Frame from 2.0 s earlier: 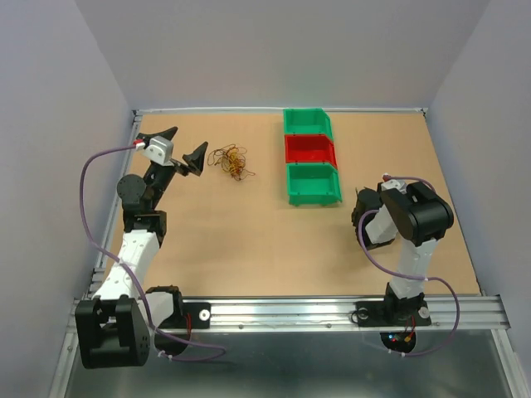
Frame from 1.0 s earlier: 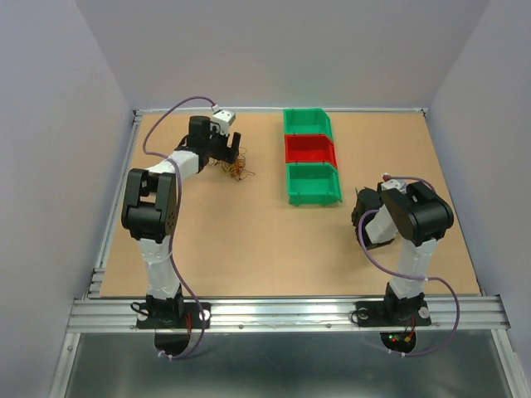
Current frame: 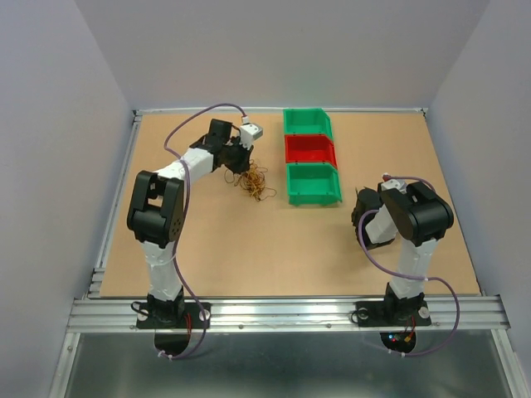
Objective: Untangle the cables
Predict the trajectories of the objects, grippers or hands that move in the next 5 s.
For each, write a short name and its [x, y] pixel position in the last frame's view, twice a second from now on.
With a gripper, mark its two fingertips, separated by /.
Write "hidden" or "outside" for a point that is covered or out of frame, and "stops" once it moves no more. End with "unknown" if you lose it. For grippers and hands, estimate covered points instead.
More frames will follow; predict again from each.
tangle of yellow and brown cables: [252, 180] [251, 183] [251, 185] [250, 188] [249, 187] [237, 182] [216, 177] [264, 191] [264, 201] [254, 227] [241, 221]
thin black cable: [246, 177] [245, 179] [245, 182] [244, 186] [245, 184] [230, 179] [202, 175] [189, 164] [176, 171] [213, 176] [212, 173]
thin red cable: [255, 182] [254, 184] [253, 187] [251, 190] [250, 189] [239, 185] [220, 180] [265, 192] [265, 203] [258, 228] [247, 222]
thin reddish-brown cable: [253, 181] [252, 184] [252, 186] [250, 189] [249, 188] [237, 183] [217, 177] [264, 192] [264, 202] [254, 227] [241, 221]
robot's left gripper: [249, 168]/[249, 168] [250, 171]/[250, 171] [252, 172]/[252, 172] [248, 178]/[248, 178] [246, 176]/[246, 176] [243, 178]/[243, 178] [189, 151]/[189, 151] [165, 145]/[165, 145] [152, 148]/[152, 148] [196, 152]/[196, 152] [197, 137]/[197, 137]
robot's right gripper: [404, 202]/[422, 216] [405, 198]/[423, 211] [336, 185]/[362, 189] [265, 186]/[292, 178] [246, 211]/[263, 196] [251, 208]/[251, 208] [276, 204]/[276, 204] [331, 204]/[331, 204] [337, 211]/[337, 211] [279, 238]/[291, 220] [240, 172]/[253, 153]

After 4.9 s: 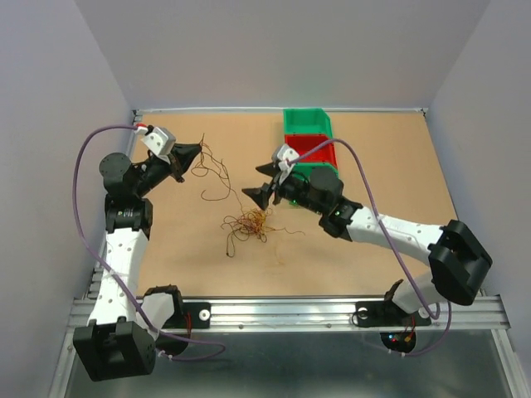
tangle of yellow and brown cables: [250, 225] [207, 207] [207, 208] [207, 209] [207, 209] [207, 211] stops
thin black cable: [214, 174] [205, 168] [213, 173] [217, 176] [223, 175] [239, 167] [239, 185] [241, 205] [248, 205] [254, 204] [260, 204]
thin red cable: [256, 226] [212, 204] [212, 205] [212, 206] [213, 205] [216, 204] [218, 207] [223, 211] [227, 211] [230, 210] [233, 210]
thin reddish-brown cable: [250, 225] [207, 206] [206, 207] stops
robot's left gripper: [200, 145]/[200, 145] [202, 148]/[202, 148] [212, 160]/[212, 160] [213, 162]/[213, 162] [218, 167]/[218, 167] [224, 173]/[224, 173] [226, 178]/[226, 178] [237, 188]/[237, 188] [248, 196]/[248, 196] [250, 198]/[250, 198] [244, 181]/[250, 206]
robot's right gripper: [242, 187]/[255, 168] [228, 180]/[236, 158] [226, 201]/[231, 181] [223, 195]/[229, 178] [220, 176]/[220, 176] [245, 157]/[248, 152] [251, 156]/[258, 132] [253, 198]/[251, 181] [255, 205]/[252, 188] [248, 202]/[246, 192] [247, 182]/[247, 182]

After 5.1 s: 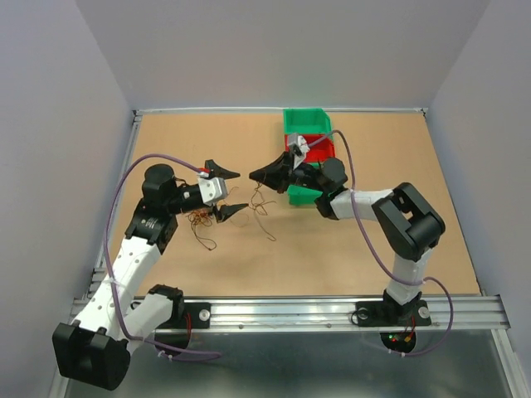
tangle of yellow and brown cables: [207, 215] [207, 215] [207, 215] [207, 215] [207, 215] [207, 215] [207, 215] [207, 215] [207, 215] [210, 214] [220, 210]
thin black cable: [261, 209] [268, 177] [294, 133] [300, 112] [305, 102] [306, 114] [306, 119] [305, 123] stops
thin reddish-brown cable: [205, 211] [205, 211] [205, 211] [205, 211] [205, 211] [205, 211] [205, 211] [205, 211] [205, 211] [207, 210] [218, 207]
robot's left gripper: [240, 176]/[248, 203] [232, 166]/[246, 189] [229, 164]/[244, 186] [227, 163]/[243, 183] [227, 161]/[243, 182] [226, 161]/[243, 181] [225, 159]/[242, 179] [217, 155]/[238, 177] [216, 159]/[236, 177] [174, 142]/[202, 149] [162, 143]/[190, 146]
robot's right gripper: [249, 173]/[249, 173] [267, 136]/[267, 136] [302, 110]/[302, 110] [324, 80]/[324, 80] [323, 81]/[323, 81] [314, 90]/[317, 90] [310, 102]/[316, 102] [299, 109]/[316, 108] [263, 164]/[271, 147] [239, 204]/[242, 184] [218, 205]/[221, 186]

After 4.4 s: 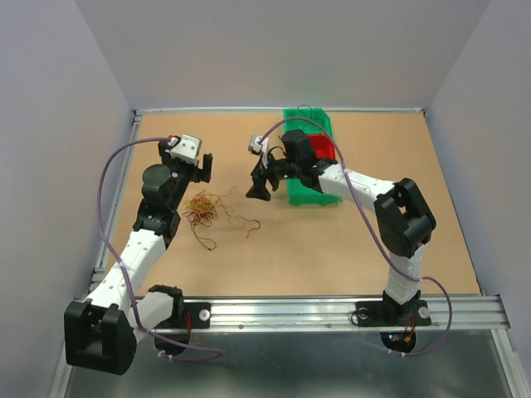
tangle of yellow and brown cables: [207, 215] [218, 211] [229, 208] [240, 204] [245, 202] [252, 203] [252, 206] [247, 211] [245, 201] [238, 194] [227, 194]
thin red cable: [235, 216] [240, 211] [246, 205] [251, 200] [254, 199] [260, 201] [259, 204] [256, 208] [262, 201] [298, 189] [324, 176]
thin reddish-brown cable: [205, 211] [216, 207] [227, 204] [238, 201] [243, 200] [251, 201] [251, 204] [246, 208] [245, 199] [242, 192] [233, 189]
robot's left gripper: [183, 144]/[209, 153] [162, 143]/[190, 146] [166, 142]/[193, 147] [199, 148]/[221, 165] [225, 163]/[239, 189] [237, 174]/[247, 199] [239, 175]/[248, 198] [244, 176]/[251, 192] [250, 173]/[254, 178] [237, 172]/[238, 173] [198, 160]/[199, 160]
robot's right gripper: [245, 195]/[249, 176] [219, 206]/[222, 187] [220, 200]/[220, 200] [232, 184]/[232, 184] [244, 178]/[244, 178] [243, 178]/[243, 178] [241, 184]/[241, 184] [240, 187]/[240, 187] [256, 185]/[256, 185] [303, 168]/[303, 168] [330, 149]/[330, 149]

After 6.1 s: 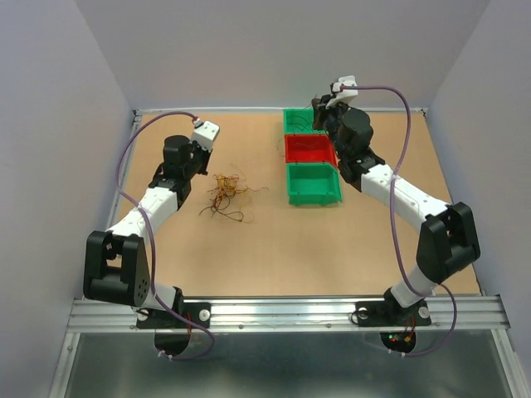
thin red cable: [299, 138] [308, 137] [312, 140] [308, 149] stops
robot's left gripper: [206, 153]/[207, 153] [207, 153]/[209, 154] [208, 154]/[210, 155] [208, 155]/[210, 156] [209, 155]/[210, 156] [209, 155]/[210, 156] [208, 155]/[211, 156] [211, 155]/[216, 158] [213, 154]/[224, 162] [213, 155]/[226, 166] [204, 156]/[219, 165]
robot's right gripper: [312, 99]/[312, 99] [308, 104]/[308, 104] [313, 105]/[313, 105] [306, 120]/[306, 120] [311, 132]/[311, 132] [317, 144]/[317, 144] [313, 150]/[313, 150] [309, 146]/[318, 144] [300, 149]/[316, 144] [290, 158]/[303, 151] [250, 195]/[256, 181]

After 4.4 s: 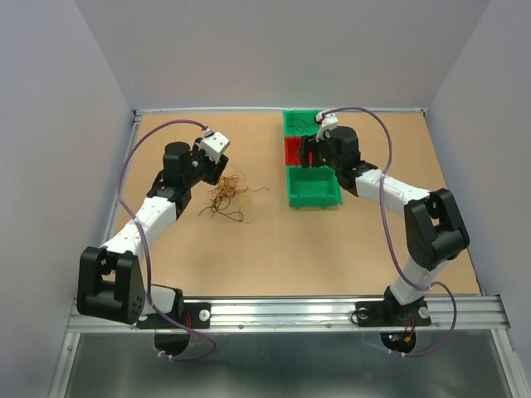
tangle of yellow and brown cables: [227, 194] [227, 194] [227, 194] [225, 195] [225, 197] [234, 200] [243, 201] [245, 198] [248, 194] [252, 190] [233, 180]
thin reddish-brown cable: [233, 189] [233, 189] [233, 189] [231, 189] [229, 187] [233, 178] [237, 169] [237, 166] [242, 158] [256, 143] [276, 130]
robot's left gripper: [213, 155]/[226, 165] [209, 157]/[223, 167] [197, 148]/[213, 157] [198, 146]/[213, 155] [201, 149]/[216, 159] [215, 159]/[229, 176] [223, 169]/[234, 189] [236, 178]/[244, 196] [242, 171]/[251, 188] [258, 179]/[258, 179] [227, 166]/[227, 166]
robot's right gripper: [295, 153]/[311, 147] [258, 192]/[266, 178] [242, 184]/[249, 170] [229, 187]/[234, 174] [226, 186]/[226, 186] [230, 176]/[230, 176] [240, 157]/[240, 157] [242, 152]/[242, 152] [233, 152]/[233, 152] [245, 131]/[245, 131] [310, 114]/[310, 114]

